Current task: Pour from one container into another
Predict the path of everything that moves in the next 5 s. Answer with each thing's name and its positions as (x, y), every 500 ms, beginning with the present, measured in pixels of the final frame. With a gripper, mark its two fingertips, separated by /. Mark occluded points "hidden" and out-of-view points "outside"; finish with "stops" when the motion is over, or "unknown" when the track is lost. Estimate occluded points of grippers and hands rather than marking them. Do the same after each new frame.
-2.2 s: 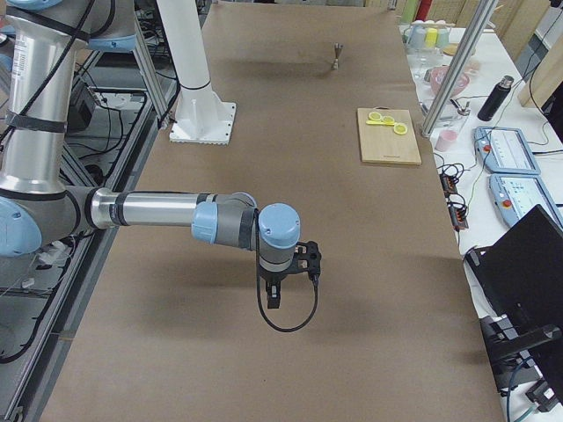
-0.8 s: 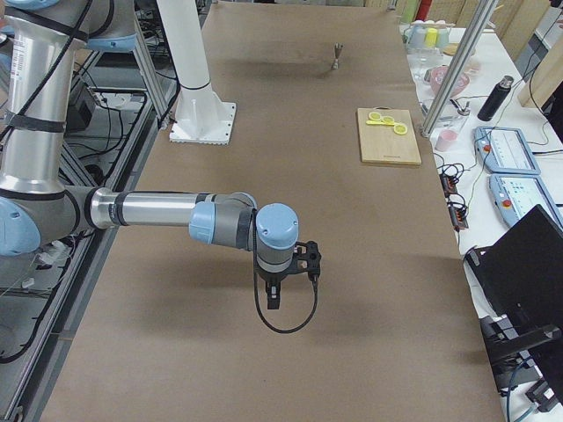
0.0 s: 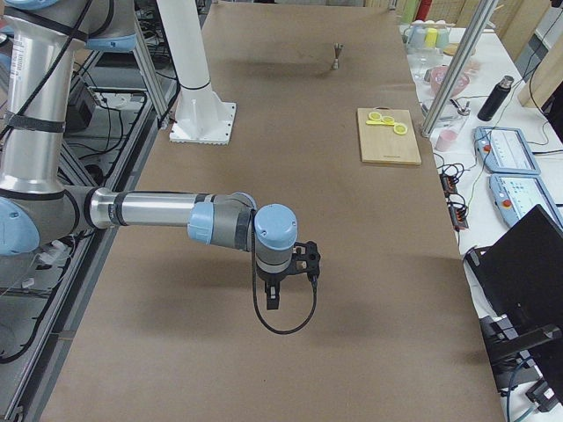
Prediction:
robot's left gripper: outside/(306, 3) outside/(309, 2) outside/(312, 2) outside/(317, 0) outside outside/(324, 6) (325, 11)/(329, 18) (325, 25)/(331, 32) (329, 29)/(336, 36) (338, 32)/(346, 39) (341, 38)/(349, 45)
robot's right gripper: (271, 270)/(272, 302) (270, 270)/(271, 303) (269, 271)/(270, 303) (269, 271)/(270, 303) (269, 271)/(270, 303) (269, 271)/(270, 304) (269, 271)/(270, 304) (270, 270)/(269, 303) (274, 270)/(267, 301) (274, 271)/(267, 303) (278, 280)/(272, 312)

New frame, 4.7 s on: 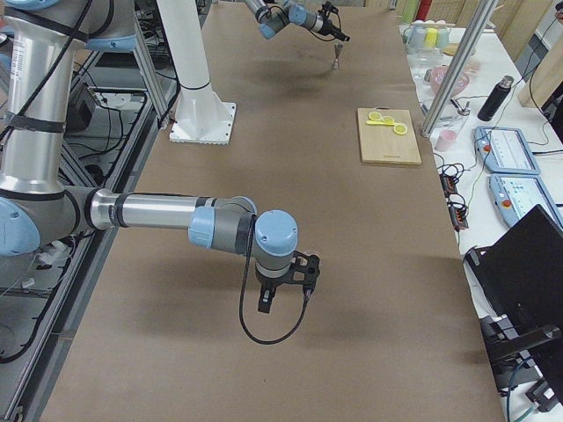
robot's left gripper: (341, 35)/(349, 42) (339, 40)/(347, 48) (337, 45)/(345, 53) (337, 50)/(345, 58) (336, 55)/(343, 63) (336, 56)/(343, 64) (336, 56)/(342, 62) (336, 55)/(342, 62) (336, 56)/(342, 62) (337, 57)/(342, 62) (339, 59)/(341, 60)
robot's right gripper: (274, 273)/(267, 305) (281, 286)/(276, 318) (289, 283)/(289, 315) (288, 265)/(298, 292) (288, 250)/(303, 273) (289, 248)/(305, 270) (295, 242)/(311, 264) (305, 232)/(323, 253) (301, 243)/(320, 262) (298, 243)/(317, 262) (303, 248)/(322, 266)

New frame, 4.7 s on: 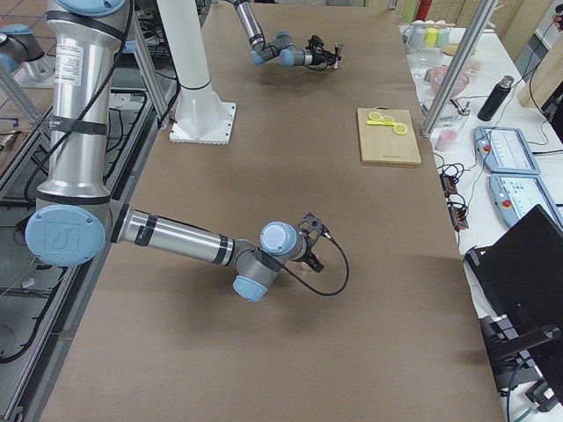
metal jigger: (337, 56) (336, 54) (336, 52) (330, 56) (325, 61) (321, 67) (316, 75) (311, 86) (310, 97) (320, 106) (329, 117)
robot's left gripper: (339, 59)/(341, 61) (339, 58)/(341, 60) (338, 55)/(340, 56) (333, 60)/(334, 61) (327, 65)/(327, 67) (323, 71)/(323, 74) (315, 85)/(313, 87) (310, 95)/(306, 97) (313, 106)/(308, 107) (324, 114)/(319, 115) (331, 126)/(327, 127)
robot's right gripper: (299, 245)/(318, 264) (304, 249)/(322, 267) (303, 249)/(321, 267) (304, 249)/(322, 266) (301, 246)/(320, 264) (303, 250)/(321, 268) (309, 252)/(327, 270) stops

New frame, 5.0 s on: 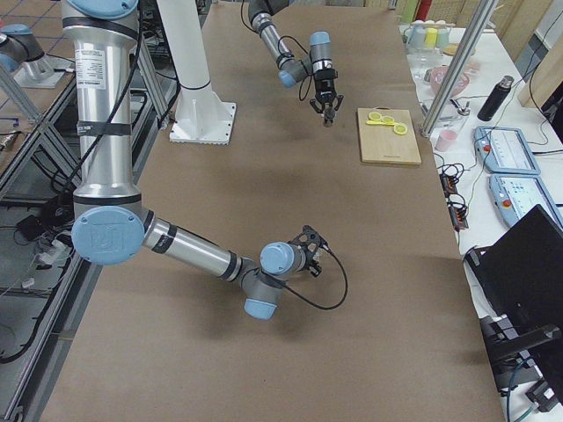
metal jigger: (329, 117) (324, 126) (319, 135) (314, 143) (312, 143) (310, 144) (308, 145) (308, 146) (309, 147) (309, 147) hidden
robot's left gripper: (331, 126)/(327, 126) (331, 135)/(327, 135) (324, 144)/(319, 145) (316, 153)/(311, 154) (312, 155)/(307, 156) stops
robot's right gripper: (307, 255)/(317, 264) (311, 241)/(321, 249) (316, 217)/(327, 223) (321, 189)/(333, 194) (322, 172)/(334, 177) (322, 166)/(335, 171) (323, 156)/(335, 161) (315, 146)/(326, 152) (310, 149)/(320, 155) (319, 161)/(331, 166) (323, 158)/(335, 162)

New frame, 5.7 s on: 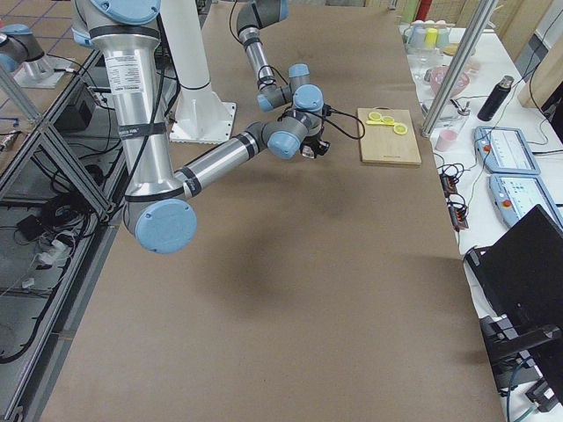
robot's right gripper: (303, 153)/(315, 157) (297, 152)/(309, 156) (295, 150)/(307, 156) (296, 150)/(307, 155) (298, 150)/(309, 156) (300, 146)/(310, 153) (296, 146)/(306, 153) (296, 146)/(305, 154) stops

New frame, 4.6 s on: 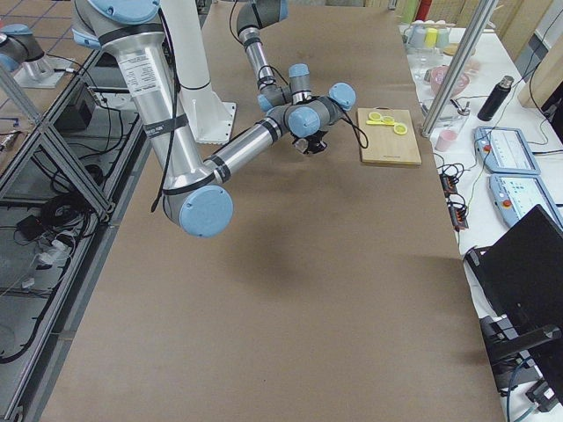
small clear glass cup: (302, 144) (301, 143) (301, 142) (302, 142) (303, 142) (305, 140) (309, 146) (313, 160) (317, 174) (326, 200) (326, 224)
robot's right gripper: (294, 144)/(304, 152) (293, 143)/(302, 151) (294, 142)/(303, 150) (294, 143)/(304, 152) (295, 143)/(304, 151) (298, 141)/(307, 149) (298, 140)/(309, 147) (299, 151)/(311, 157) (310, 175)/(322, 182) (320, 201)/(333, 207) (325, 226)/(338, 233)

